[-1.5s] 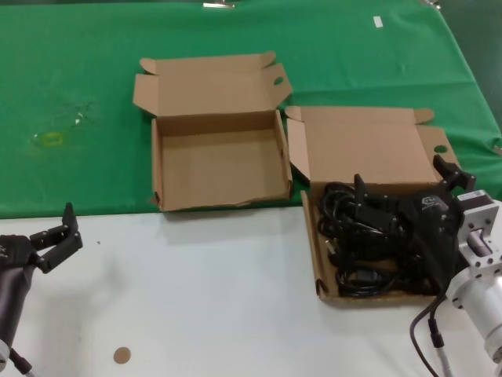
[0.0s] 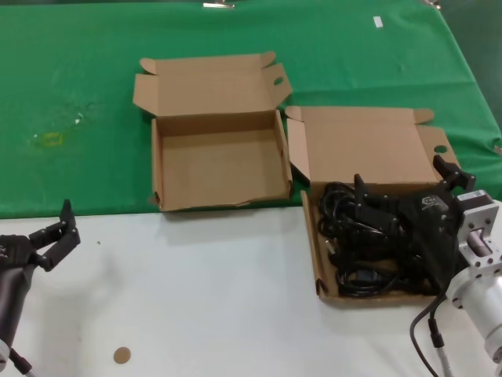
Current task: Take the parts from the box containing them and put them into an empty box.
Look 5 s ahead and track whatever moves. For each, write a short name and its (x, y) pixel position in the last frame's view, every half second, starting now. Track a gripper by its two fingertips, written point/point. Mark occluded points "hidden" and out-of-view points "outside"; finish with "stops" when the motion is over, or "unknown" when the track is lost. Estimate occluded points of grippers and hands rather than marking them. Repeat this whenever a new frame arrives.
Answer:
bundled black power cord: (378, 224) (378, 224) (378, 224) (378, 224) (378, 224) (378, 224) (378, 224) (378, 224) (381, 224) (380, 208) (359, 173)
robot's left gripper: outside/(79, 186) (6, 182)/(71, 182) (24, 178)/(57, 177) (35, 176)/(46, 176) stops
robot's right gripper: (380, 167)/(461, 154) (377, 170)/(457, 156) (371, 175)/(450, 151) (381, 178)/(451, 134) (399, 226)/(446, 158) (398, 257)/(427, 184) (388, 259)/(410, 193) (385, 245)/(398, 203) (385, 231)/(392, 210) (391, 192)/(394, 185) (371, 147)/(374, 140)

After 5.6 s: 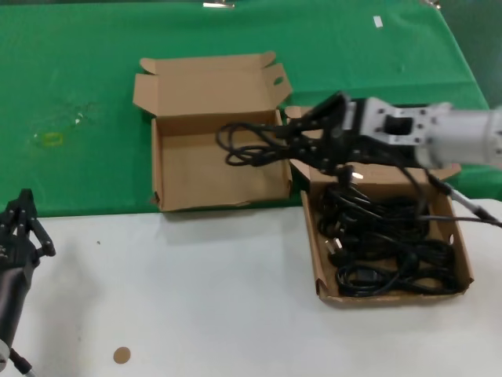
bundled black power cord: (284, 150) (254, 145) (224, 141) (213, 143) (214, 149) (215, 155) stops
robot's left gripper: (38, 176)/(44, 176) (38, 176)/(44, 176) (38, 176)/(44, 176) (38, 176)/(44, 176) (38, 176)/(44, 176) (36, 176)/(45, 176) (24, 178)/(57, 177) (17, 179)/(62, 179) (8, 182)/(69, 181) outside/(78, 185) outside/(82, 188)
robot's right gripper: (289, 119)/(291, 111) (229, 112)/(231, 105) (208, 102)/(210, 96) (214, 105)/(216, 94) (219, 100)/(226, 76) (217, 117)/(237, 68) (226, 132)/(266, 76) (252, 140)/(309, 93) (295, 149)/(362, 115) (348, 160)/(423, 141) (372, 166)/(451, 152)

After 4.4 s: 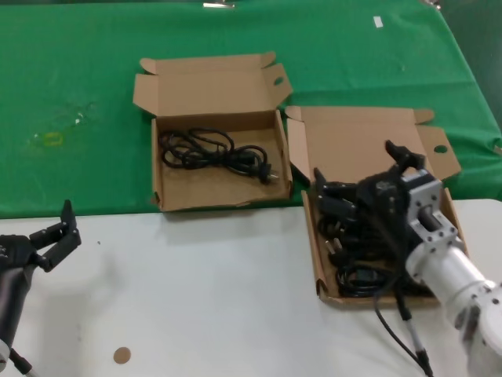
robot's right gripper: (336, 158)/(410, 136) (372, 166)/(451, 152) stops

